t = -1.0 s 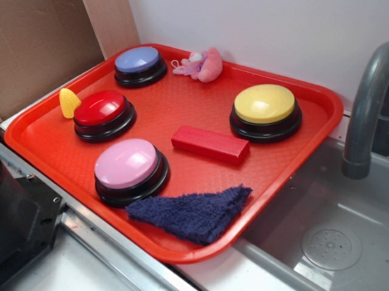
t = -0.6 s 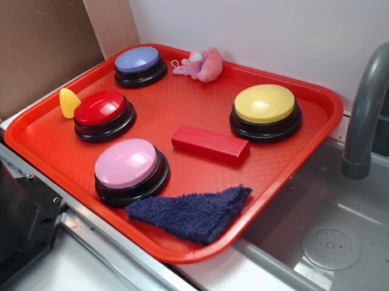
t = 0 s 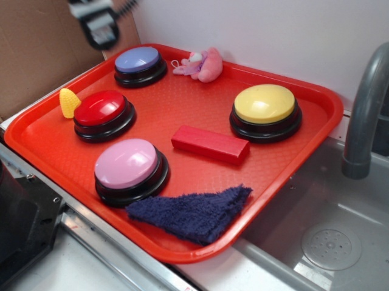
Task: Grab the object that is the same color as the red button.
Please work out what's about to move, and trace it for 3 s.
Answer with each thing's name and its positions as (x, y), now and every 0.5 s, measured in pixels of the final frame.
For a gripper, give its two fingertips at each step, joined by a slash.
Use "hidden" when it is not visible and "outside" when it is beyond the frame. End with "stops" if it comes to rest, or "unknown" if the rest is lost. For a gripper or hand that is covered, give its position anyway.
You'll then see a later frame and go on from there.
red rectangular block: (210, 145) (210, 145) (210, 145) (210, 145) (210, 145) (199, 112) (193, 93)
robot's right gripper: (108, 19)/(118, 48) (182, 84)/(169, 121) (190, 108)/(178, 143) (202, 124)/(190, 158) (209, 138)/(198, 168) (198, 127)/(192, 152) (165, 60)/(165, 82)

